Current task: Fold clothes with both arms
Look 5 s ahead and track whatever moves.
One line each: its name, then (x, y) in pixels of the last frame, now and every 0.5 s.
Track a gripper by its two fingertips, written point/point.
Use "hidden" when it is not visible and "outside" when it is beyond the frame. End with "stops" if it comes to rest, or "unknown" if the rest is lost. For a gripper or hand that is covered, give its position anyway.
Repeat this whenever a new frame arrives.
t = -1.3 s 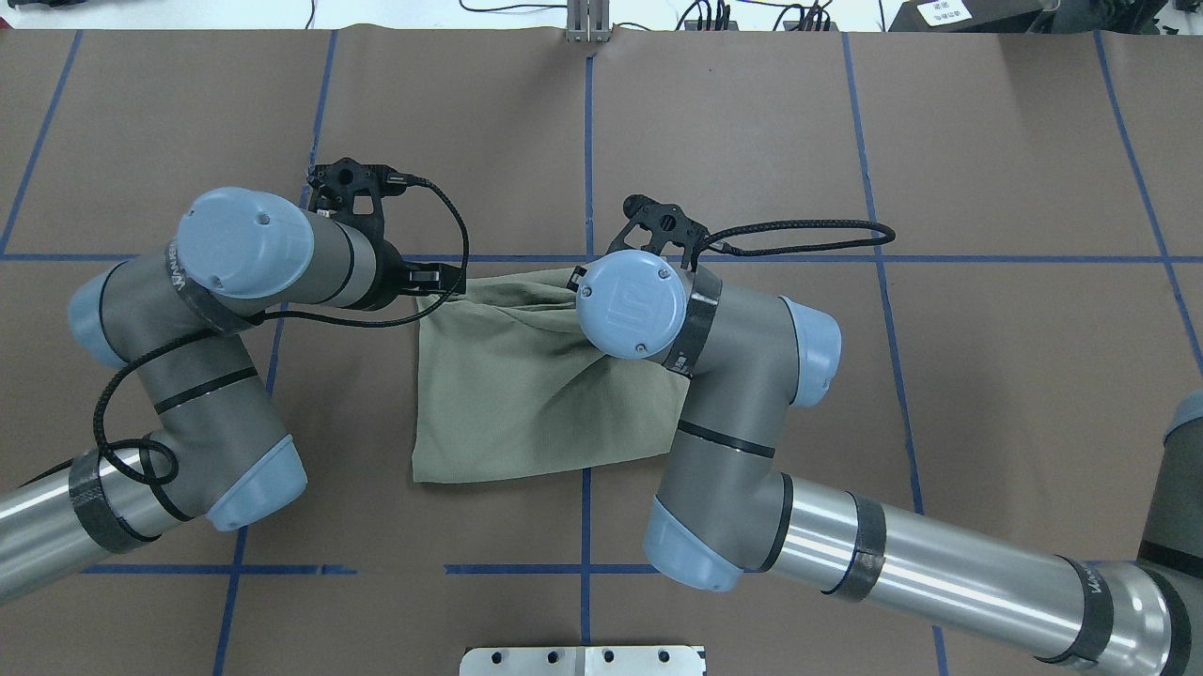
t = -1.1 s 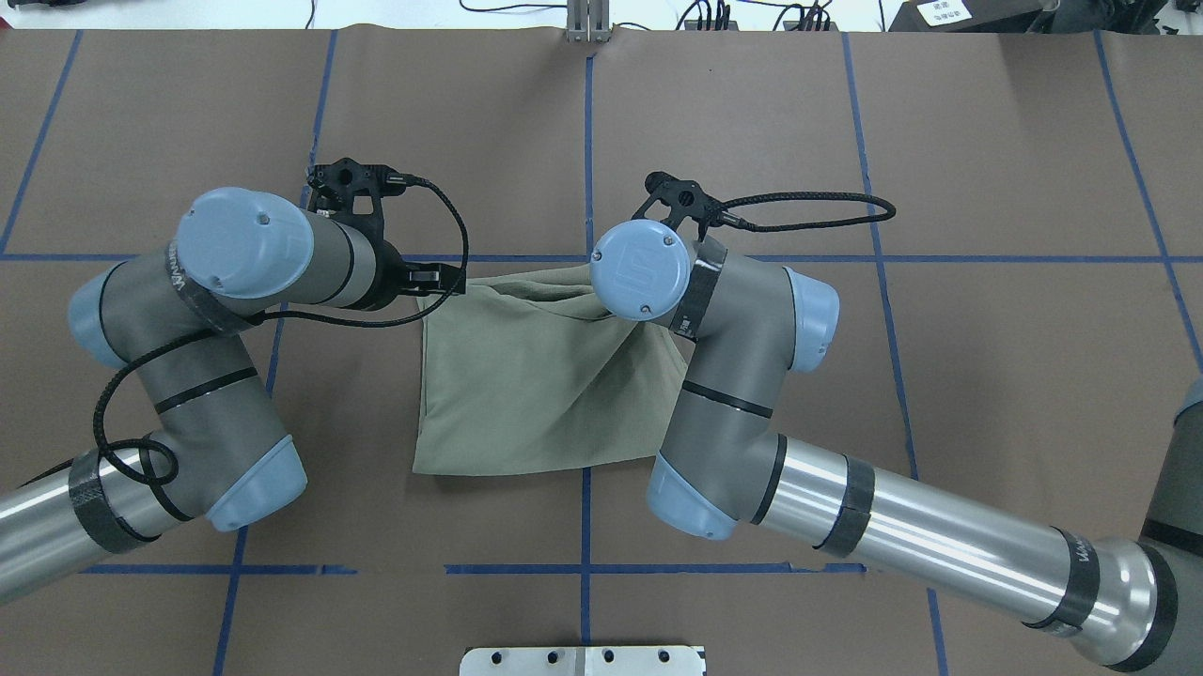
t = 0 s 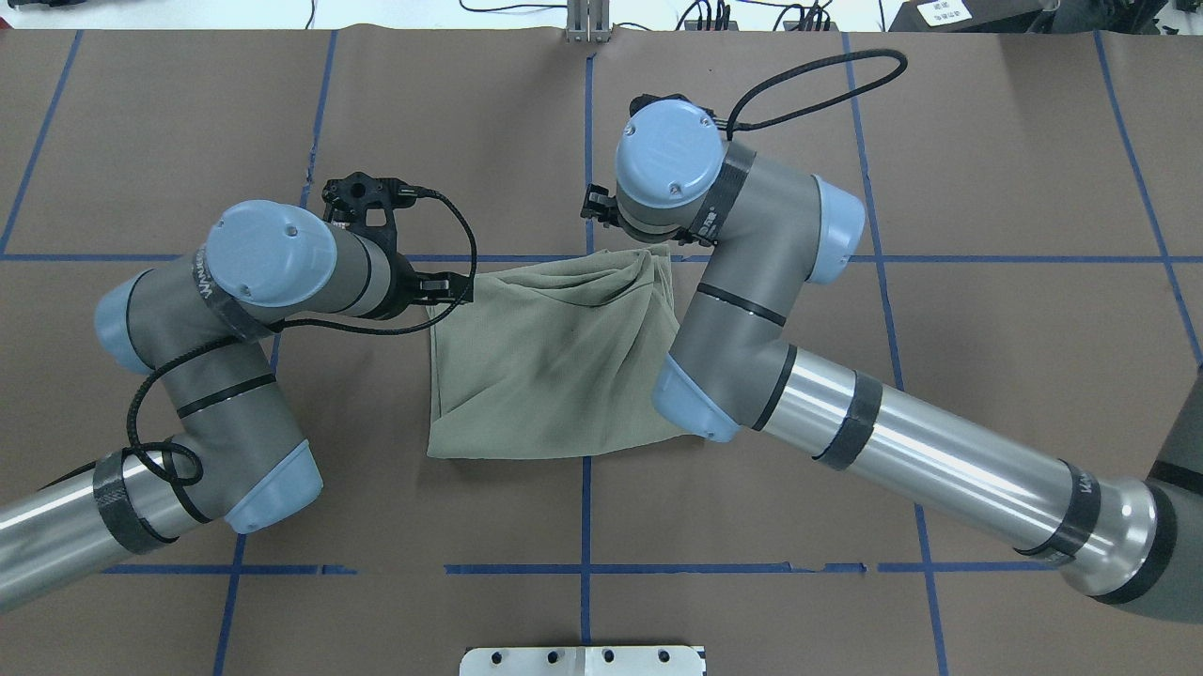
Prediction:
olive green shirt: (560, 359) (560, 359) (560, 358) (549, 350) (539, 342) stops
robot's left gripper: (394, 295)/(462, 294) (426, 293)/(487, 289) (456, 281)/(460, 281) (424, 243)/(425, 243) (401, 244)/(421, 245) (319, 234)/(386, 245) (118, 192)/(193, 221) outside outside outside outside
robot's right gripper: (614, 220)/(681, 236) (650, 223)/(724, 236) (656, 226)/(730, 239) (663, 233)/(737, 243) (675, 241)/(748, 248) (733, 217)/(807, 212) (923, 192)/(998, 172) (1180, 216)/outside outside outside outside

